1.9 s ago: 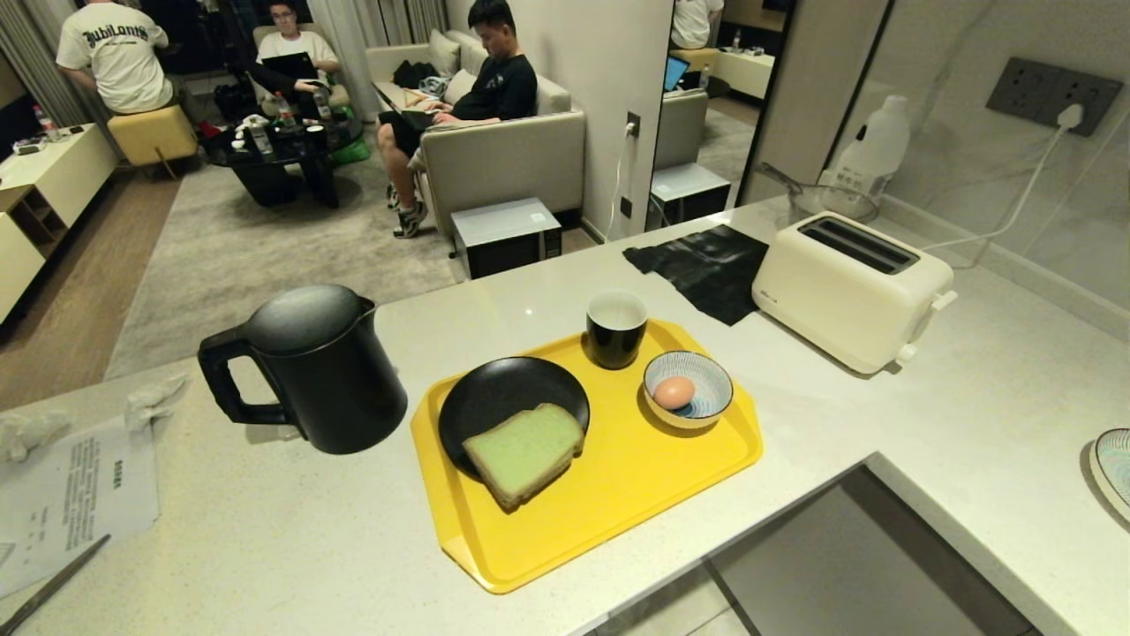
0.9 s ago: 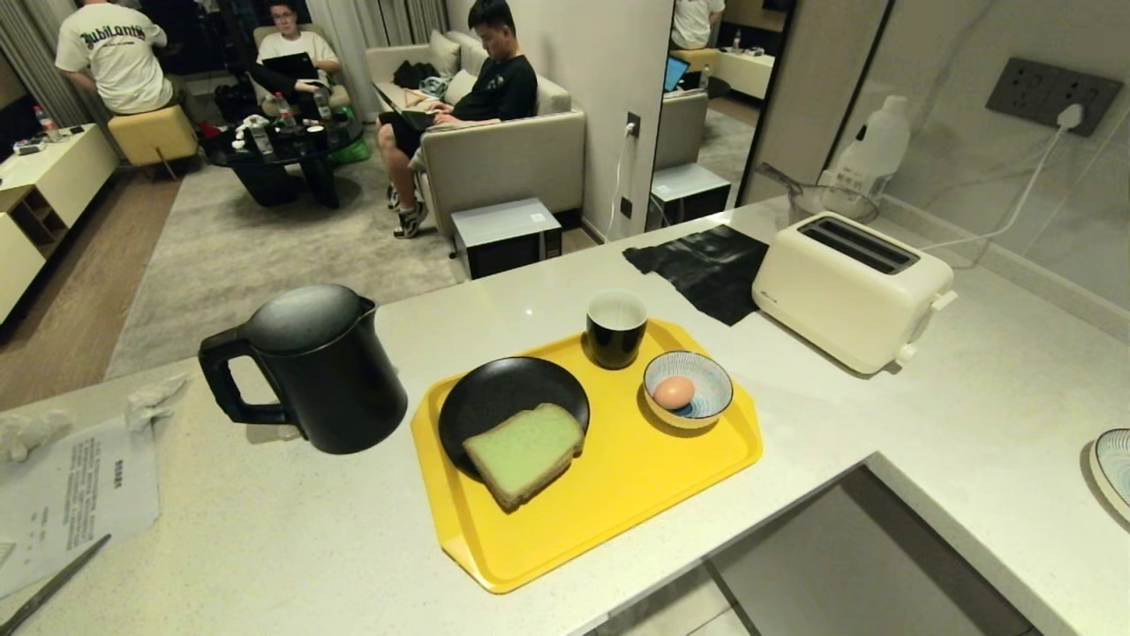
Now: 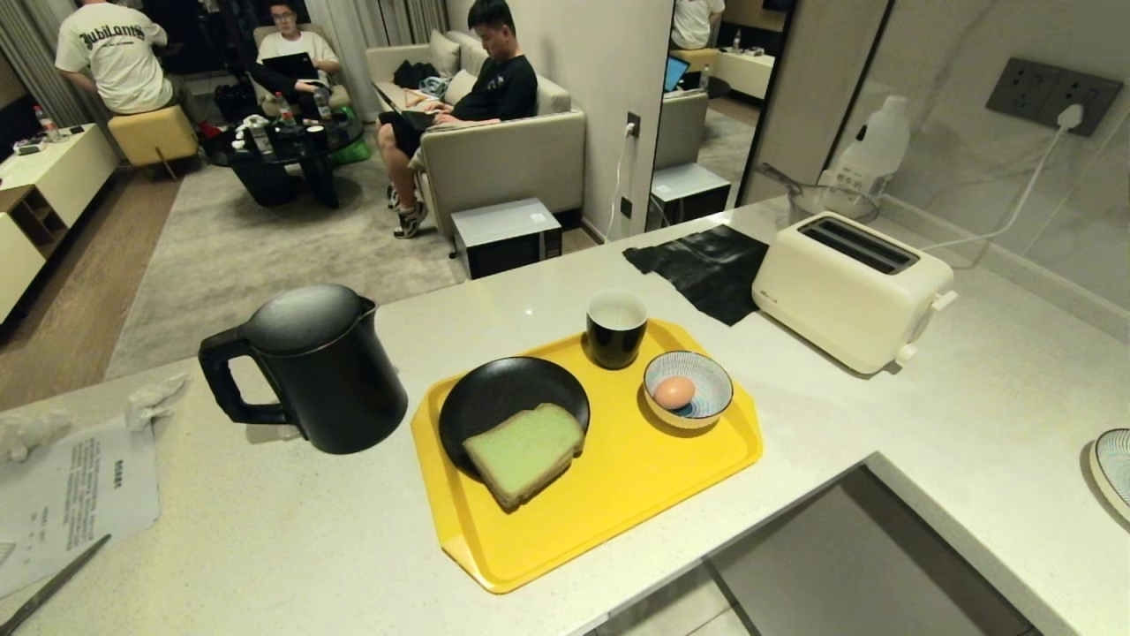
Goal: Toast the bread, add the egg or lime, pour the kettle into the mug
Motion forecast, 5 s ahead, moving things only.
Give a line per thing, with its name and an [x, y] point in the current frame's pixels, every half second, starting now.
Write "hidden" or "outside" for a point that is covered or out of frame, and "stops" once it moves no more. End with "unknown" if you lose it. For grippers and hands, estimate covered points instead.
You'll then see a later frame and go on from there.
robot's right gripper: outside outside outside outside [1034, 429] [914, 437] [897, 496] [799, 492] [764, 519] [738, 514] [717, 508]

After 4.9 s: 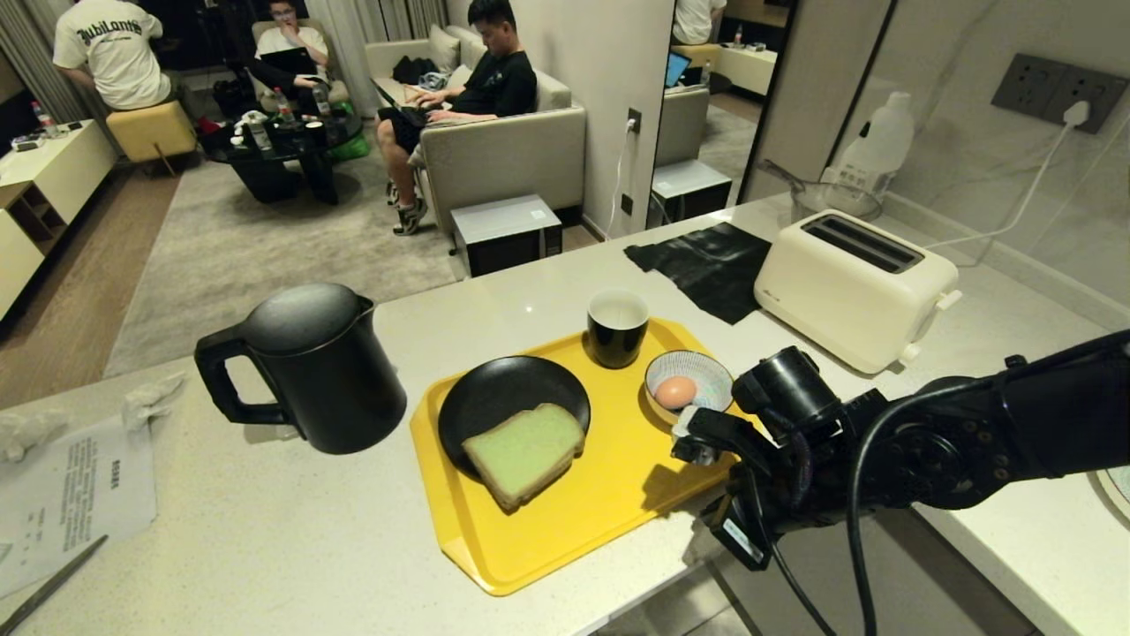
yellow tray: [584, 447] [584, 447] [584, 447] [584, 447] [578, 436] [572, 428] [566, 413] [563, 406] stops
black plate: [514, 417] [514, 417] [514, 417] [514, 417] [508, 409] [504, 402] [499, 392] stops
green bread slice: [524, 454] [524, 454] [524, 454] [524, 454] [517, 443] [514, 435] [510, 423] [510, 416] stops
black mug: [616, 329] [616, 329] [616, 329] [616, 329] [609, 323] [603, 318] [594, 308] [589, 301] stops
patterned bowl: [687, 390] [687, 390] [687, 390] [687, 390] [679, 381] [672, 373] [662, 360] [658, 351] stops
brown egg: [674, 392] [674, 392] [674, 392] [674, 392] [670, 388] [666, 383] [656, 367] [647, 353] stops
robot's right gripper: [721, 511] [709, 516] [705, 519] [689, 510] [675, 495] [668, 486] [659, 470] [651, 459] [649, 454] [695, 463] [815, 394]

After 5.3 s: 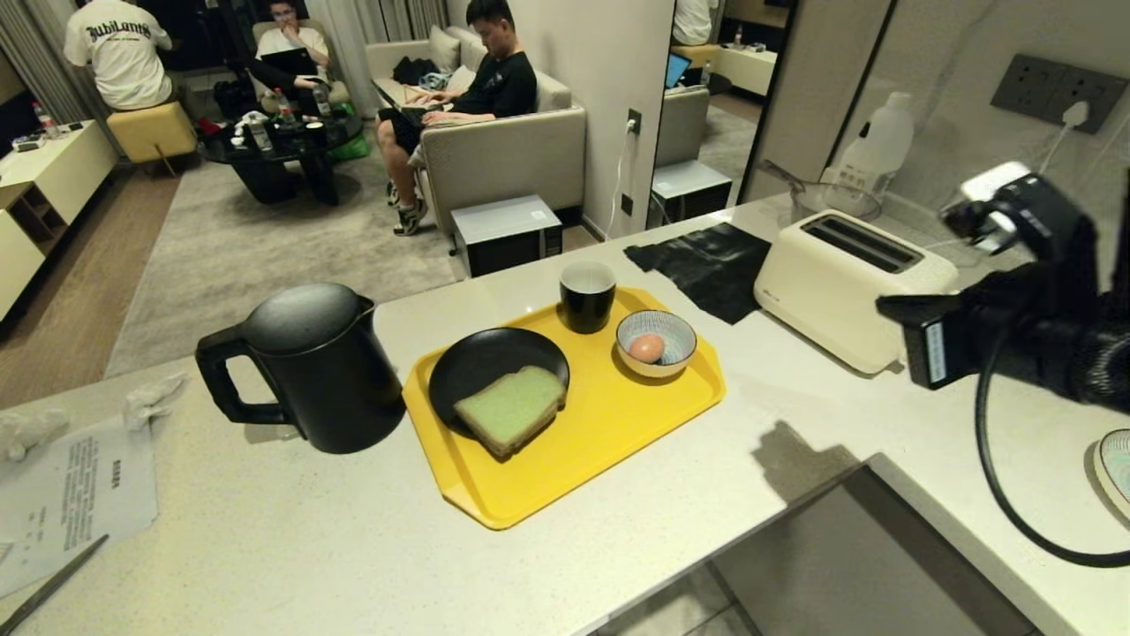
robot's right gripper: [904, 309] outside outside outside outside outside stops

